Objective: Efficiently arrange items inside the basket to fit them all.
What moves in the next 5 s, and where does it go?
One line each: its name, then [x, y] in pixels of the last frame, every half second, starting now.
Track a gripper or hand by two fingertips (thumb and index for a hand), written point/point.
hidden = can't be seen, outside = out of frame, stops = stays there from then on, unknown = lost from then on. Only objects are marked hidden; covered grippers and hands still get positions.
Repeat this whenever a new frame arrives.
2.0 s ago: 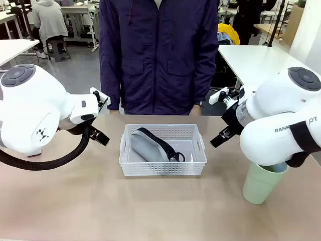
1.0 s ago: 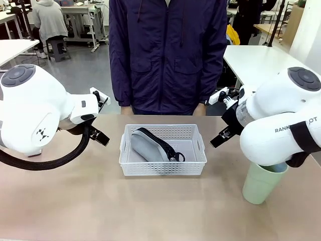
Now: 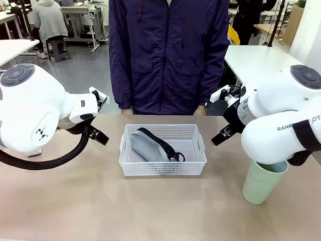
grey pencil pouch with black zipper: [153, 148] [153, 148] [156, 146] [162, 141] [167, 136] [176, 141] [183, 147] stops
hand on the left: [133, 119]/[130, 127] [135, 115]/[133, 123] [142, 108]/[141, 116] [152, 110]/[150, 120] [162, 111]/[159, 124] [174, 120]/[171, 134] [178, 127]/[176, 142] [154, 122]/[152, 133] [130, 116]/[127, 125] [128, 117]/[125, 125] [126, 118]/[123, 126]
hand on the right: [193, 117]/[195, 126] [190, 112]/[192, 119] [183, 108]/[187, 115] [175, 115]/[183, 125] [166, 123]/[179, 136] [175, 135]/[185, 149] [185, 143]/[192, 156] [187, 129]/[192, 140] [189, 116]/[192, 124] [186, 116]/[189, 124] [184, 116]/[187, 124]
robot's left gripper: [105, 142]/[88, 131] [79, 102]/[61, 93] outside outside outside outside outside outside [11, 95]/outside [14, 96]/outside [29, 112]/[3, 117]
robot's right gripper: [230, 130]/[213, 141] [263, 108]/[248, 115] outside outside outside stops

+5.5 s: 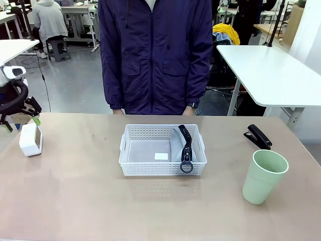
white digital clock: [31, 140] [31, 140] [31, 140] [31, 140] [31, 139] [30, 132] [22, 122] [18, 122] [27, 119] [54, 118] [93, 117]
hand on the left: [124, 119]/[121, 127] [131, 120]/[128, 127] [138, 120]/[135, 127] [142, 120]/[139, 127] stops
hand on the right: [182, 116]/[185, 125] [190, 118]/[193, 125] [199, 119]/[201, 126] [203, 119]/[206, 127] [202, 119]/[205, 127] [201, 118]/[203, 126] [199, 118]/[202, 126] stops
robot's left gripper: [38, 125]/[12, 131] [45, 135]/[20, 141] [44, 139]/[18, 144] [37, 146]/[31, 147] [35, 145]/[34, 145] [42, 140]/[28, 143] [30, 120]/[17, 121] [26, 132]/[15, 131] [26, 129]/[15, 128] [103, 129]/[93, 122] [138, 126]/[131, 117]

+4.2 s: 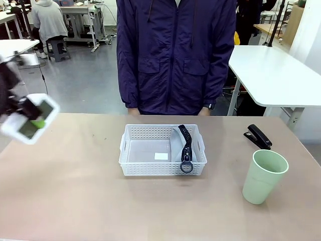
white digital clock: [30, 118] [70, 118] [109, 117] [142, 119] [149, 129] [152, 139] [152, 146] stops
hand on the left: [140, 118]/[137, 126] [140, 118]/[137, 126] [140, 118]/[137, 126] [140, 118]/[137, 126] [140, 118]/[137, 126] [140, 118]/[137, 126] [140, 118]/[137, 126] [140, 118]/[137, 126] [139, 118]/[136, 126] [141, 120]/[139, 129] [145, 125]/[145, 136]
hand on the right: [197, 117]/[200, 125] [197, 117]/[199, 125] [197, 117]/[199, 125] [197, 117]/[199, 125] [197, 117]/[200, 125] [197, 117]/[200, 125] [198, 117]/[200, 125] [197, 117]/[200, 125] [197, 117]/[199, 125] [189, 119]/[191, 127] [171, 123]/[173, 133]
robot's left gripper: [43, 127]/[32, 124] [127, 131]/[118, 122] [142, 125]/[135, 116] [145, 126]/[138, 118] [154, 135]/[147, 128] [158, 148]/[151, 141] [156, 154]/[149, 147] [157, 155]/[147, 146] [159, 154]/[146, 141] [149, 144]/[134, 131] [87, 119]/[83, 116]

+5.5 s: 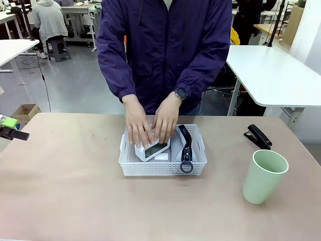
white digital clock: [152, 146] [152, 153] [152, 160] stops
hand on the left: [150, 130]/[152, 143] [149, 123]/[149, 135] [148, 116]/[147, 128] [138, 100]/[135, 104] [128, 116]/[124, 124] [123, 119]/[120, 127] [122, 119]/[119, 127] [128, 119]/[124, 127] [133, 118]/[129, 125] [137, 117]/[134, 124] [139, 116]/[135, 123]
hand on the right: [152, 128]/[155, 140] [155, 123]/[157, 135] [158, 119]/[158, 130] [169, 100]/[171, 105] [180, 115]/[183, 123] [180, 115]/[183, 123] [180, 116]/[183, 124] [186, 116]/[189, 124] [189, 116]/[192, 124] [191, 116]/[194, 124] [192, 115]/[195, 123]
robot's left gripper: [15, 126]/[28, 137] [8, 125]/[26, 137] stops
robot's right gripper: outside outside outside outside outside outside outside [282, 120]/[261, 122] [275, 127]/[256, 128] [277, 125]/[258, 126] [271, 127]/[252, 128]

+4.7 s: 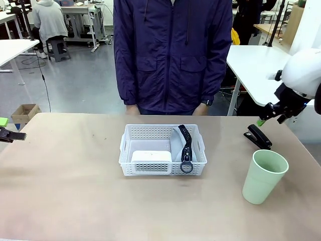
black stapler: [258, 138] [258, 138] [258, 138] [259, 138] [261, 138] [262, 138] [264, 137] [287, 133] [302, 131] [301, 132] [244, 115]
robot's right gripper: [278, 123]/[258, 125] [267, 129]/[249, 130] [267, 133]/[249, 134] [269, 136]/[251, 139] [260, 140]/[257, 140] [260, 141]/[257, 141] [263, 140]/[256, 141] [282, 123]/[274, 124] [308, 136]/[299, 138] [299, 129]/[290, 130] [259, 75]/[250, 80]

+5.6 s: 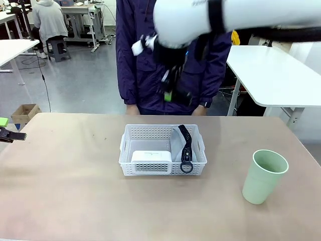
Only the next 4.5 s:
black stapler: [175, 95] [170, 109] [165, 122] [160, 132] [154, 140] [152, 142] [152, 143] stops
hand on the left: [139, 115]/[136, 123] [142, 116]/[139, 123] [145, 116]/[141, 123] [146, 116]/[143, 124] [144, 116]/[140, 123] [140, 115]/[137, 123] [138, 115]/[135, 123] [136, 115]/[133, 123] stops
hand on the right: [192, 116]/[195, 124] [195, 116]/[198, 124] [198, 116]/[201, 124] [200, 116]/[203, 125] [197, 117]/[200, 125] [194, 117]/[196, 125] [192, 117]/[195, 125] [191, 118]/[194, 125] stops
robot's right gripper: [174, 93]/[169, 98] [161, 121]/[158, 126] [162, 122]/[159, 128] [157, 132]/[154, 137] [152, 140]/[149, 146] [150, 141]/[147, 148] [150, 139]/[146, 149] [152, 134]/[146, 147] [175, 119]/[167, 133] [234, 125]/[232, 127]

